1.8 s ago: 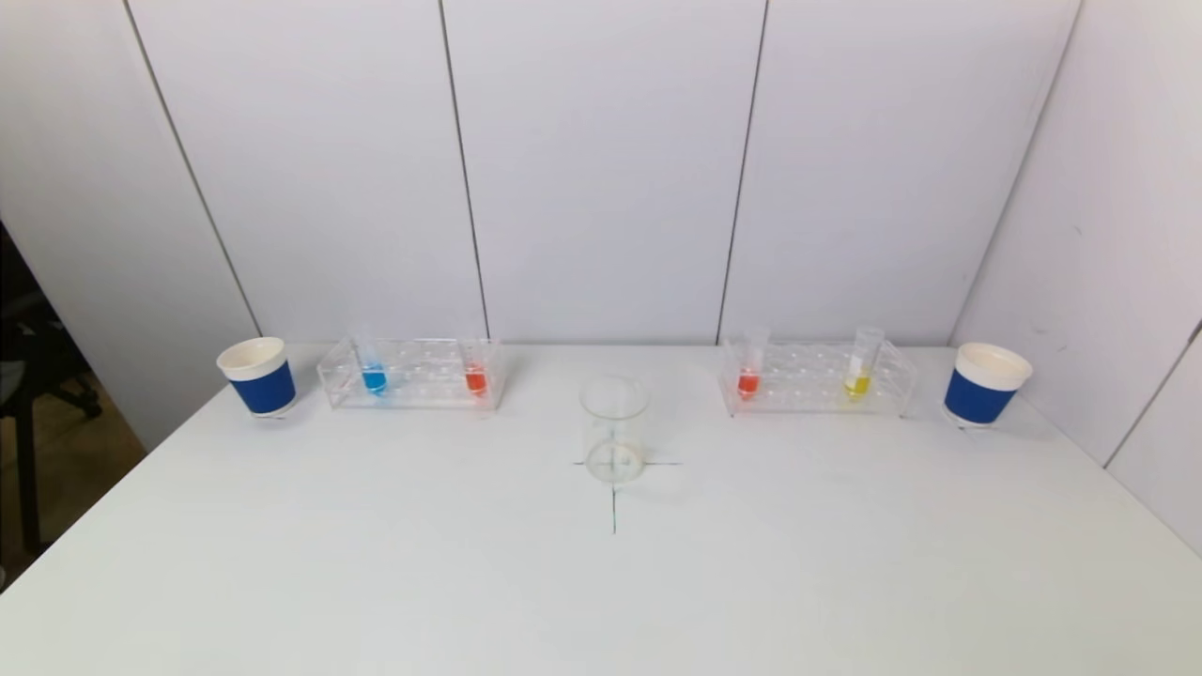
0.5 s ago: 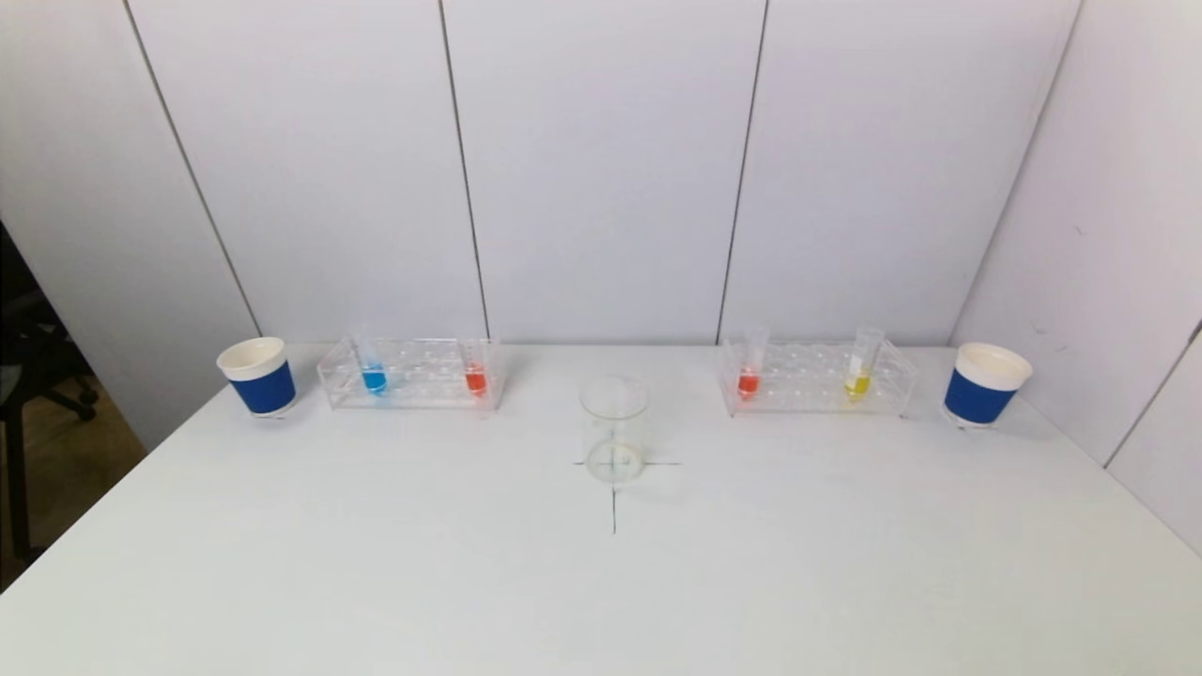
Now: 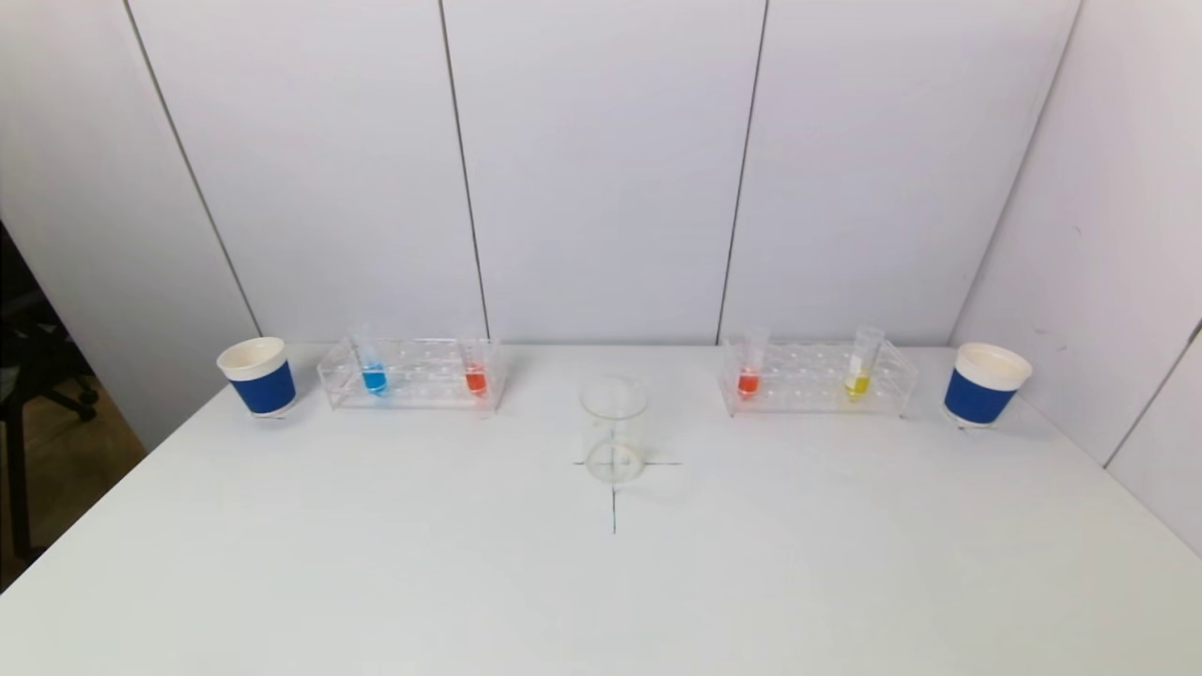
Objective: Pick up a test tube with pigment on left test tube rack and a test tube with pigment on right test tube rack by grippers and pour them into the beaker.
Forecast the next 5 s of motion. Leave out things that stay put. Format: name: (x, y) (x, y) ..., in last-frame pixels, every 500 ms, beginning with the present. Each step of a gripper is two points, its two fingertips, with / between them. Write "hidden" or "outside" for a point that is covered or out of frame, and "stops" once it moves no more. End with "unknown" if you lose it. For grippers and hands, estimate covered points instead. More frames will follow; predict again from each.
robot's right gripper: outside outside outside (1096, 292)/outside (977, 310)/(1084, 315) (914, 326)/(1006, 331) (872, 348)/(954, 352) (859, 349)/(938, 354) (849, 351)/(925, 356) stops

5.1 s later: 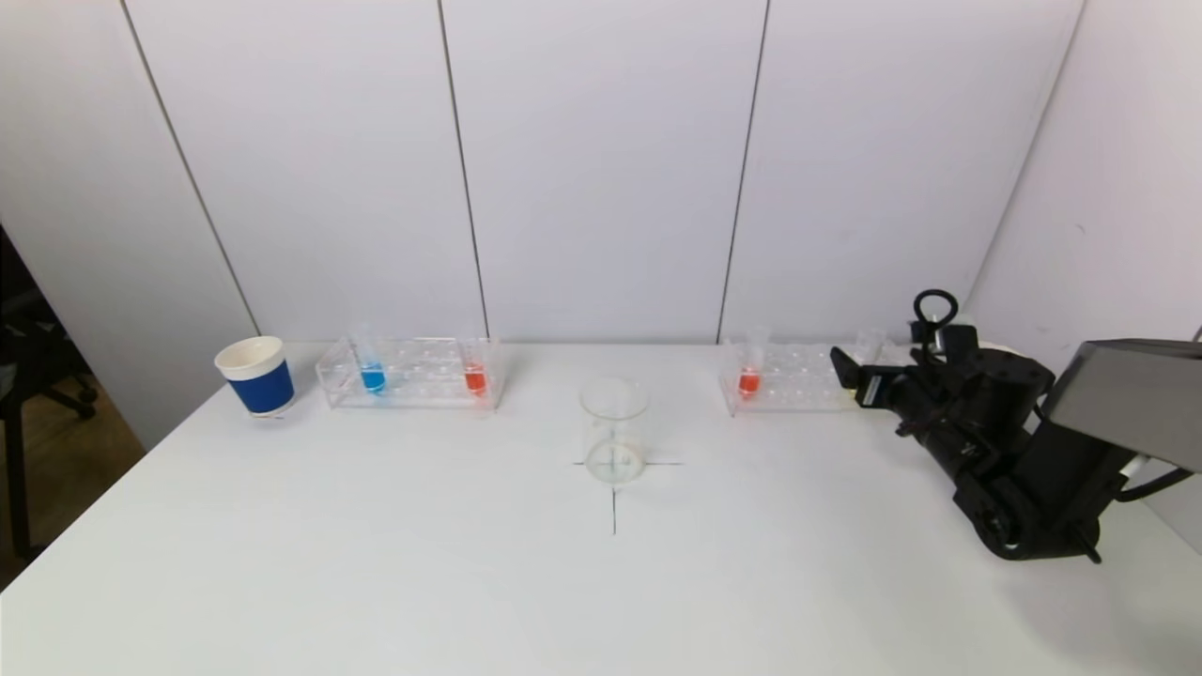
test tube with yellow pigment: (862, 364) (862, 364) (862, 364) (862, 364) (862, 364) (862, 364) (862, 364) (864, 363) (866, 362) (872, 354) (880, 341)
robot's right gripper: (845, 344)/(920, 350) (842, 336)/(916, 342) (840, 332)/(912, 338) (837, 334)/(910, 341) (837, 336)/(909, 341) (836, 335)/(908, 341) (849, 336)/(896, 340) (863, 337)/(882, 339) (864, 336)/(883, 337) (870, 325)/(889, 327) (877, 313)/(897, 314)

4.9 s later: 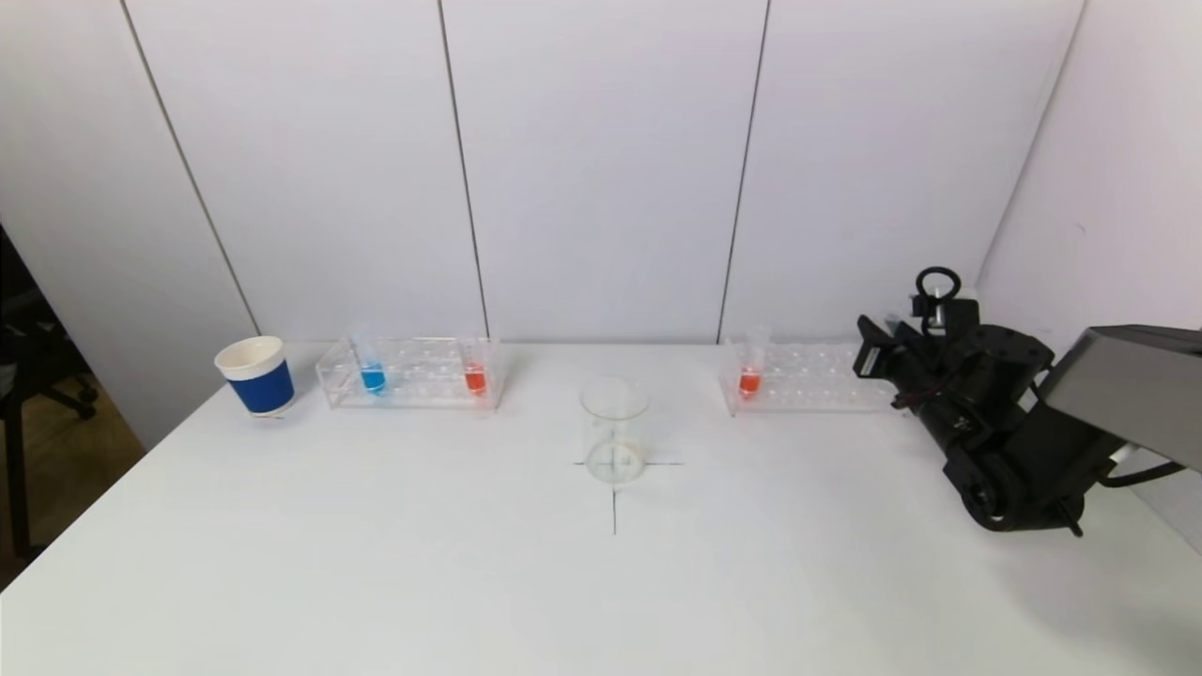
test tube with yellow pigment: (879, 344) (888, 328) (898, 302) (890, 247) (830, 201) (769, 196) (738, 203) (721, 223) (710, 248) (703, 270) (699, 288)
robot's right gripper: (876, 315)/(896, 316) (885, 297)/(905, 298) (892, 270)/(913, 271) (884, 212)/(906, 211) (821, 166)/(843, 162) (756, 163)/(777, 154) (718, 172)/(737, 160) (698, 198)/(715, 181) (683, 240)/(696, 220) (668, 255)/(679, 233) (665, 281)/(674, 258)

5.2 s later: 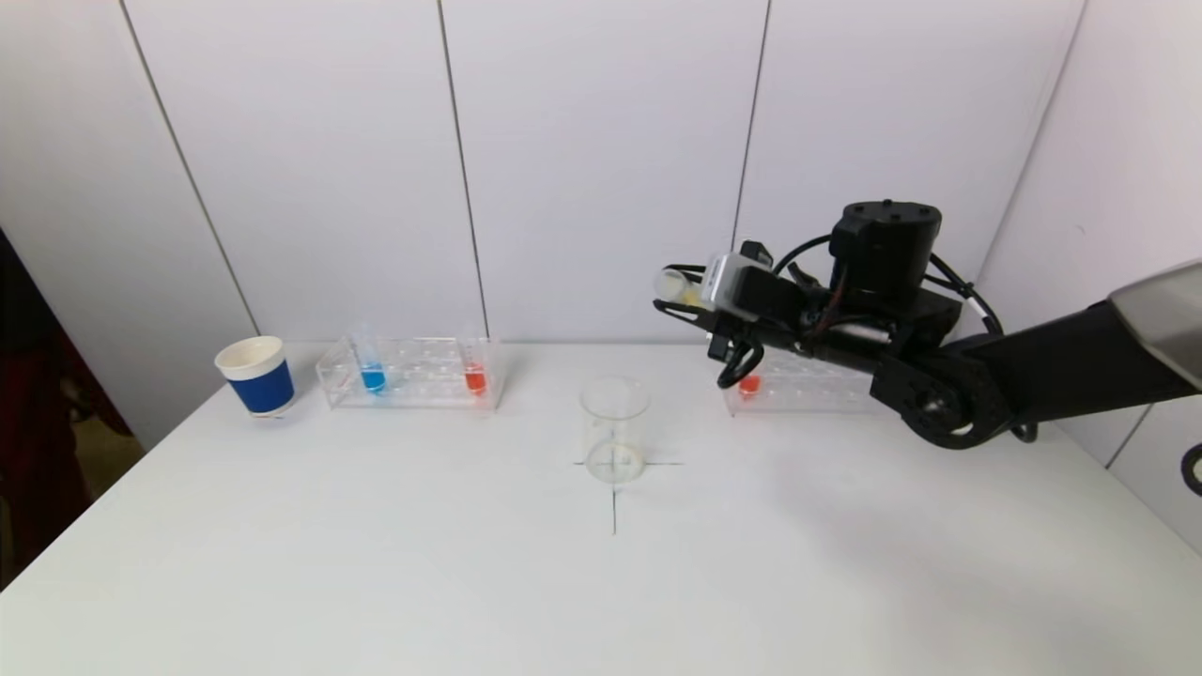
test tube with yellow pigment: (697, 295) (687, 305) (678, 313) (671, 321) (663, 329) (662, 332) (661, 336) (654, 340) stops
robot's right gripper: (662, 288)/(671, 265) (651, 297)/(657, 274) (645, 315)/(650, 293) (639, 318)/(642, 296) (630, 325)/(633, 303) (629, 331)/(632, 309) (627, 336)/(628, 315) (624, 341)/(625, 320) stops

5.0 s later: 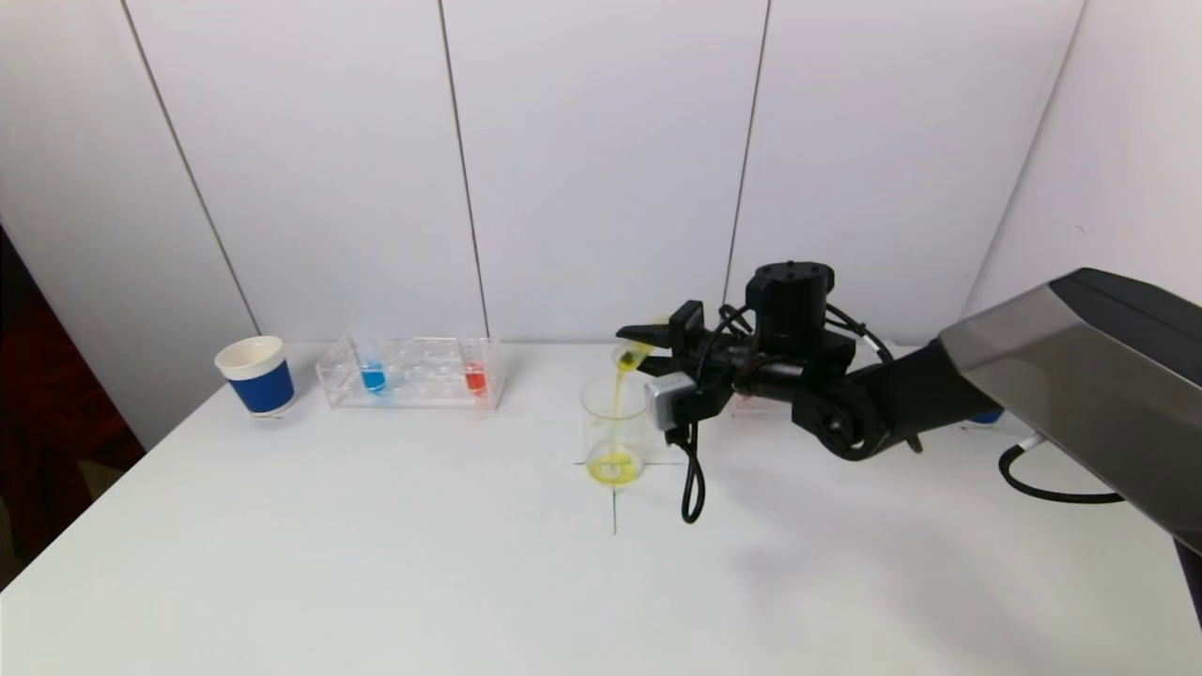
test tube with yellow pigment: (650, 338) (652, 338) (652, 337) (649, 333) (645, 330) (644, 317) (644, 300) (652, 274) (689, 233) (748, 193) (884, 156)
robot's right gripper: (625, 345)/(623, 326) (630, 347)/(626, 329) (631, 344)/(626, 326) (631, 339)/(625, 322) (630, 334)/(622, 317) (623, 336)/(616, 318) (611, 300)/(613, 279) (626, 257)/(637, 235) (662, 207)/(681, 191) (716, 171)/(739, 161) (855, 115)/(882, 111)

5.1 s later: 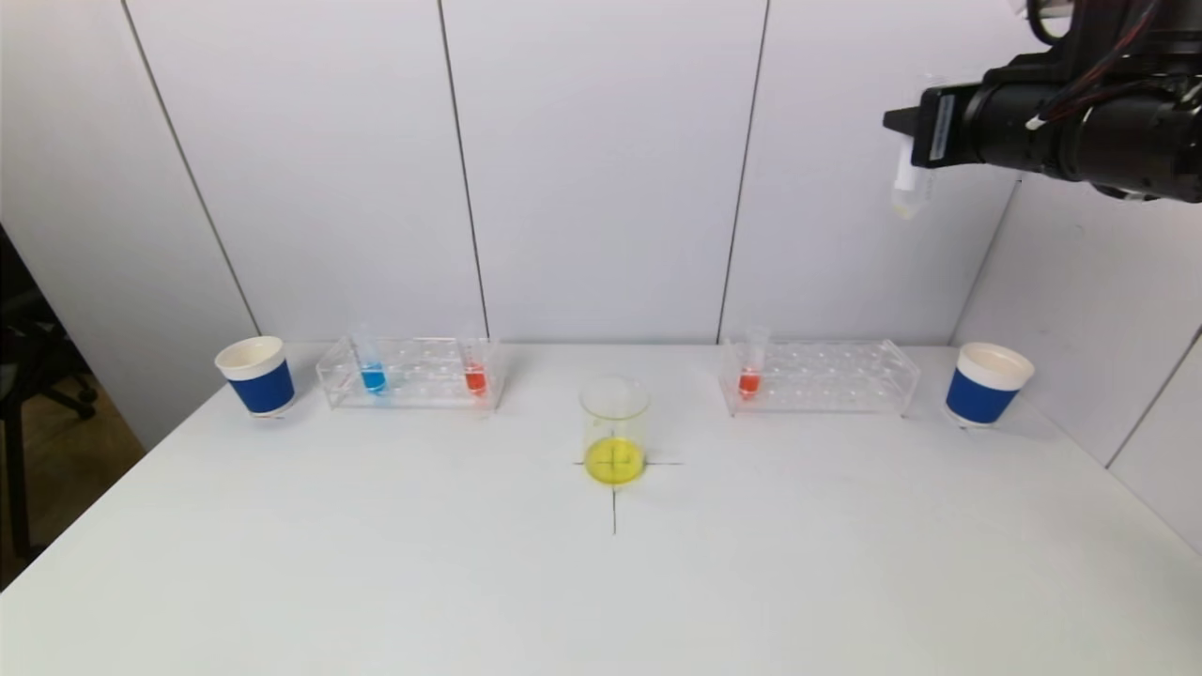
test tube with yellow pigment: (920, 146) (1049, 144) (1096, 176) (1085, 213) (1059, 242) (1033, 272) (1021, 297) (1013, 321) (1005, 346) stops
robot's right gripper: (898, 106)/(926, 103) (1046, 91)/(1076, 91) (1098, 130)/(1127, 132) (1071, 163)/(1098, 166) (1035, 206)/(1059, 209) (1026, 232)/(1050, 235) (1019, 271)/(1042, 274) (1012, 300)/(1034, 303) (1003, 313)/(1025, 317) (999, 323)/(1020, 327) (999, 323)/(1020, 327)

